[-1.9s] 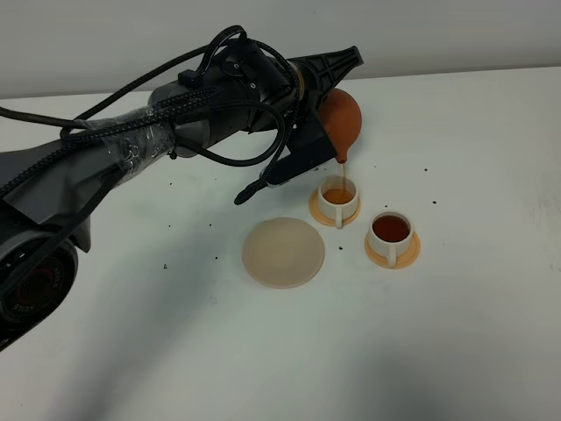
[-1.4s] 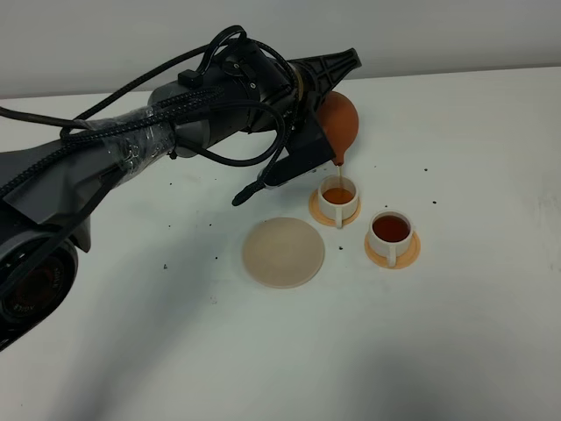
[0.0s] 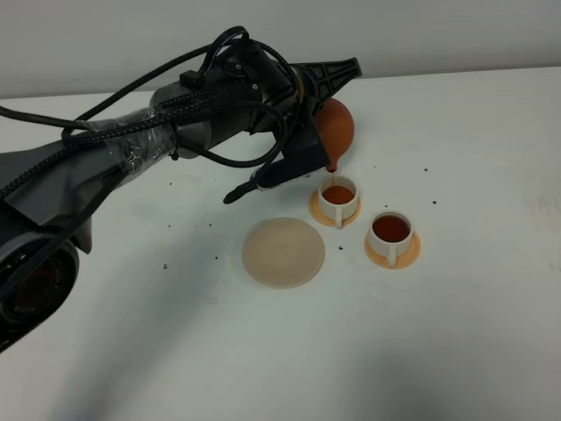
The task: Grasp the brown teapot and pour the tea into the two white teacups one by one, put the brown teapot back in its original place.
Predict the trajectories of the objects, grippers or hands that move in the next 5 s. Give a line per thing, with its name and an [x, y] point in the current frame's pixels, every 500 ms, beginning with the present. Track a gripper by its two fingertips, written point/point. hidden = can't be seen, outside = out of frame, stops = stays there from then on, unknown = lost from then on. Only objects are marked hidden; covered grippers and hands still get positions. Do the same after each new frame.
brown teapot: [322, 127] [325, 127] [329, 126] [333, 123] [333, 123] [333, 123] [333, 123] [332, 123] [329, 136] [322, 136] [284, 152]
black robot gripper: [310, 100]/[302, 96] [314, 99]/[306, 95] [319, 98]/[311, 94] [323, 95]/[315, 90] [323, 95]/[315, 90] [323, 95]/[316, 90] [323, 95]/[316, 90] [323, 95]/[316, 90] [318, 107]/[310, 103] [303, 111]/[295, 106] [253, 139]/[247, 133]

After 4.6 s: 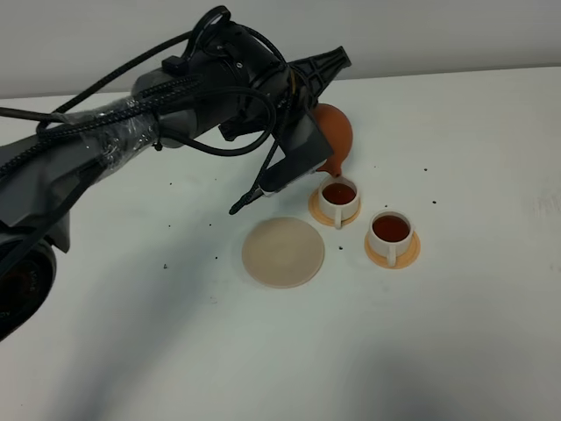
brown teapot: [320, 134] [277, 159] [269, 183] [280, 187] [282, 223] [283, 250] [280, 236] [275, 235] [275, 239] [275, 244] [275, 247]
black robot gripper: [297, 110]/[289, 105] [246, 150]/[240, 144] [237, 184]/[231, 177] [246, 201]/[238, 195] [251, 239]/[243, 233] [255, 267]/[247, 262] [252, 257]/[244, 252] [245, 257]/[236, 251] [230, 265]/[220, 258] [215, 273]/[204, 264] [183, 298]/[170, 288]

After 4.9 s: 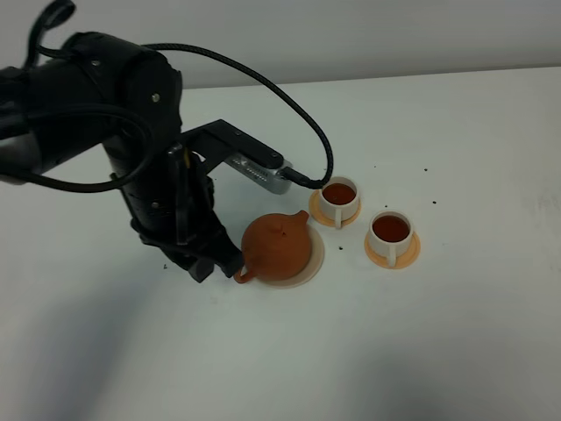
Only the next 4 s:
black robot gripper: [202, 280]/[191, 269] [88, 387]/[63, 384] outside outside outside outside outside outside outside

